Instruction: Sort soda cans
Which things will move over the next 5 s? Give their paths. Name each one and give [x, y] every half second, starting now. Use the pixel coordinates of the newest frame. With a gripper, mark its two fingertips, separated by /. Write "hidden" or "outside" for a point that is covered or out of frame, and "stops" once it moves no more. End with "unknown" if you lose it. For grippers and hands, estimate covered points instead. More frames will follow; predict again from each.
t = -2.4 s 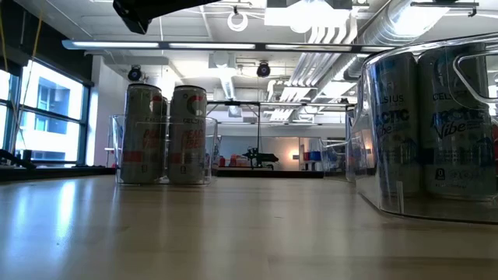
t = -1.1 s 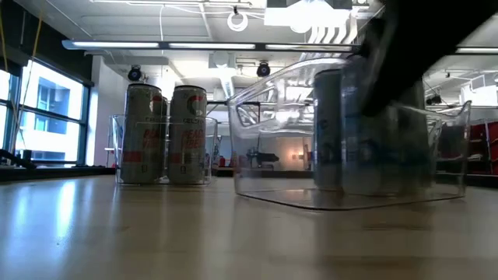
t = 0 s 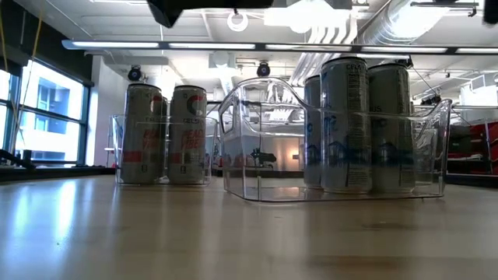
clear plastic bin for Arctic Vibe cans: [333, 145] [340, 147] [349, 149] [346, 148] [346, 148] [343, 148] [337, 148] [337, 148] [337, 148] [335, 148] [331, 149]
blue Arctic Vibe can: [345, 125] [348, 126] [351, 126] [349, 126] [349, 126] [346, 127] [342, 128] [342, 128] [342, 128] [339, 129] [331, 130]
blue Arctic Vibe can: [390, 128] [394, 128] [402, 126] [405, 124] [405, 124] [401, 125] [396, 125] [396, 125] [396, 125] [391, 126] [380, 126]
blue Arctic Vibe can: [324, 132] [330, 132] [338, 132] hidden hidden hidden [357, 133] [357, 133] [357, 133] [357, 133] hidden
robot's left gripper: outside [280, 71]/[304, 39] [247, 117]/[269, 115] [226, 124]/[249, 127] [234, 123]/[258, 123] [238, 123]/[263, 123] [226, 128]/[249, 132] [213, 128]/[237, 132] [213, 119]/[236, 123] [250, 123]/[278, 118] [246, 144]/[271, 147]
robot's right gripper: outside/[491, 23] [488, 117]/[446, 113] [496, 86]/[446, 97] outside/[422, 12] outside/[460, 78] outside/[484, 101] outside/[475, 60] outside outside [441, 132]/[444, 133] [429, 147]/[429, 147]

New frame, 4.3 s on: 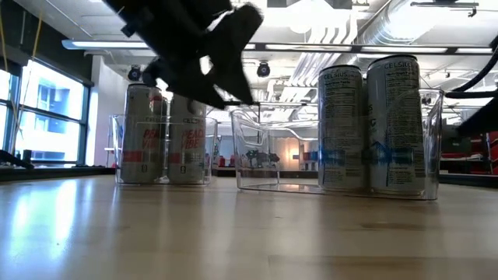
clear plastic bin for Arctic Vibe cans: [337, 148] [333, 149] [329, 149] [311, 149] [294, 148] [276, 148] [260, 150] [258, 151] [253, 151] [248, 151] [247, 151]
blue Arctic Vibe can: [342, 128] [334, 129] [327, 131] [306, 129] [286, 127] [265, 125] [248, 132] [249, 133] [244, 134] [239, 135] [238, 135]
blue Arctic Vibe can: [396, 125] [384, 126] [373, 127] [352, 127] [331, 127] [310, 128] [289, 132] [287, 134] [281, 135] [276, 136] [274, 136]
blue Arctic Vibe can: [357, 133] hidden hidden hidden hidden [258, 132] hidden hidden hidden hidden hidden
clear plastic bin for Peach Vibe cans: [164, 150] [164, 150] [164, 150] [164, 150] [164, 150] [164, 150] [159, 150] [157, 150] [151, 150] [148, 150] [146, 150]
Peach Vibe can: [142, 134] [142, 134] [142, 134] [142, 134] [142, 134] [142, 134] [137, 134] [134, 134] [129, 134] [126, 134] [124, 134]
Peach Vibe can: [188, 135] [188, 135] [188, 135] [188, 135] [188, 135] [188, 135] [183, 135] [180, 135] [175, 135] [171, 135] [169, 135]
Peach Vibe can: [152, 138] [152, 138] [152, 138] [152, 138] [152, 138] [152, 138] [149, 138] [147, 138] [143, 138] [140, 138] [138, 138]
robot's left gripper: [227, 108]/[252, 105] [252, 145]/[279, 146] [237, 130]/[259, 135] [257, 69]/[278, 58] outside [94, 96]/[101, 77] [119, 110]/[126, 86] [37, 162]/[45, 155] [48, 151]/[60, 146] [59, 151]/[73, 145] [116, 87]/[121, 67]
robot's right gripper: [459, 130]/[463, 131] [434, 142]/[434, 142] [423, 158]/[423, 158] [421, 171]/[421, 171] [387, 162]/[387, 162] [340, 167]/[340, 167] [312, 170]/[312, 170] [310, 163]/[310, 163] [296, 158]/[296, 158] [296, 146]/[296, 146] [320, 90]/[320, 90]

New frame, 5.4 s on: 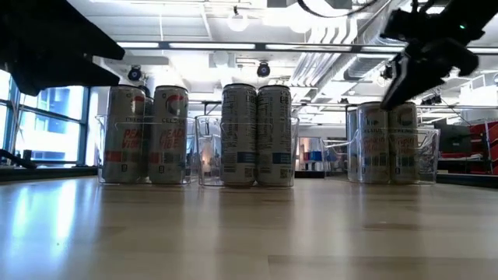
clear plastic bin for Tropical Vibe cans: [380, 156] [380, 156] [380, 156] [388, 151] [390, 146] [380, 145] [366, 149] stops
yellow Tropical Vibe can: [373, 142] [373, 142] [373, 142] [369, 138] [363, 133] [351, 130] [333, 133] stops
yellow Tropical Vibe can: [402, 143] [402, 143] [402, 143] [402, 147] [399, 149] [391, 150] [377, 155] stops
yellow Tropical Vibe can: [360, 145] [360, 145] [360, 145] [360, 144] [353, 145] [337, 149] [323, 153] stops
robot's left gripper: [118, 79]/[122, 55] [125, 78]/[132, 56] [130, 80]/[137, 60] [129, 80]/[137, 60] [130, 80]/[137, 59] [131, 79]/[138, 58] [131, 79]/[138, 58] [131, 78]/[138, 57] [131, 78]/[138, 56] [152, 72]/[161, 50] [166, 67]/[176, 44]
robot's right gripper: [384, 108]/[381, 107] [387, 124]/[384, 119] [387, 141]/[384, 137] [384, 145]/[383, 144] [365, 125]/[365, 125] [358, 122]/[358, 122] [342, 129]/[342, 129] [345, 117]/[337, 120] [368, 39]/[355, 55] [329, 94]/[330, 95] [319, 129]/[319, 129]

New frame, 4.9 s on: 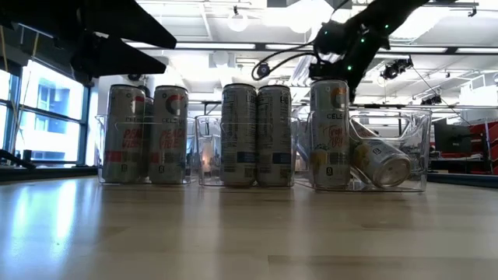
clear plastic bin for Tropical Vibe cans: [363, 150] [366, 150] [367, 150] [367, 150] [373, 150] [381, 148] [384, 148] [382, 148] [381, 148] [381, 149] [390, 148]
yellow Tropical Vibe can: [330, 134] [331, 134] [332, 133] [332, 133] [336, 132] [340, 131] [340, 130] [340, 129] [339, 129] [338, 128] [346, 127]
yellow Tropical Vibe can: [374, 156] [377, 156] [378, 156] [378, 156] [383, 155] [390, 154] [392, 155] [390, 156] [388, 157] [387, 157] [398, 157]
yellow Tropical Vibe can: [321, 154] [322, 156] [323, 157] [323, 157] [326, 160] [329, 162] [331, 163] [331, 163] [331, 163] [331, 163] [336, 163]
robot's right gripper: [320, 124]/[321, 124] [329, 131]/[329, 131] [334, 117]/[334, 117] [326, 128]/[326, 128] [336, 128]/[336, 128] [341, 121]/[341, 121] [358, 104]/[358, 105] [368, 95]/[355, 106] [359, 106]/[350, 111] [341, 98]/[332, 107] [356, 108]/[344, 121]

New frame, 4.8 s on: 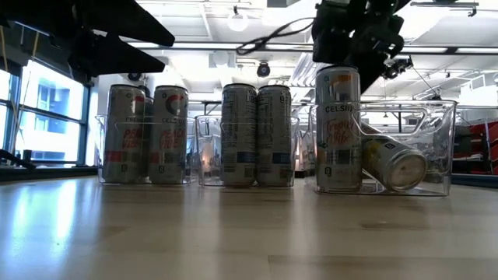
clear plastic bin for Tropical Vibe cans: [381, 149] [405, 146] [426, 143] [442, 142] [457, 141] [463, 140] stops
yellow Tropical Vibe can: [338, 128] [356, 126] [377, 121] [419, 111] [462, 101] [479, 97] stops
yellow Tropical Vibe can: [387, 157] [415, 157] [446, 149] hidden hidden hidden hidden hidden hidden hidden hidden
yellow Tropical Vibe can: [331, 163] [345, 163] [358, 163] [388, 165] [418, 167] [429, 167] stops
robot's left gripper: [165, 66]/[174, 42] [165, 65]/[175, 42] [164, 64]/[175, 41] [164, 64]/[175, 41] [167, 65]/[180, 45] [170, 68]/[185, 50] stops
robot's right gripper: [347, 105]/[335, 117] [377, 91]/[362, 110] [419, 51]/[394, 77] outside/[459, 46] outside outside outside outside outside outside [480, 43]/[475, 57]

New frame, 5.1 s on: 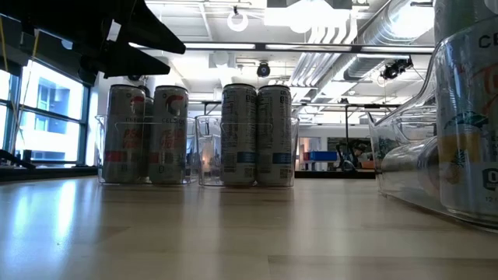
clear plastic bin for Tropical Vibe cans: [463, 140] [464, 140] [465, 140] [465, 140] [465, 140] [465, 140] [468, 144] [465, 148] [463, 152] stops
yellow Tropical Vibe can: [479, 97] [480, 97] [481, 97] [482, 97] [482, 97] [482, 97] [494, 97] hidden hidden hidden hidden
yellow Tropical Vibe can: hidden hidden hidden hidden hidden hidden hidden hidden hidden [467, 145] [454, 98]
yellow Tropical Vibe can: [426, 167] [427, 167] [427, 167] [428, 167] [428, 167] [428, 167] [436, 170] [439, 170] [444, 169] [451, 169] [463, 169]
robot's left gripper: [170, 68]/[185, 50] [170, 70]/[185, 54] [169, 73]/[183, 58] [169, 73]/[183, 58] [169, 73]/[183, 58] [169, 73]/[183, 58] [169, 73]/[183, 58] [169, 73]/[183, 58] [169, 73]/[183, 58] [169, 73]/[183, 58] [179, 72]/[192, 57]
robot's right gripper: [482, 64]/[480, 75] [466, 111]/[477, 122] [451, 140]/[473, 150] [453, 142]/[472, 150] [452, 131]/[475, 140] [472, 161]/[493, 156] [464, 181]/[488, 173] [453, 183]/[473, 175] [451, 190]/[467, 180] [448, 151]/[464, 147] [421, 91]/[434, 99]

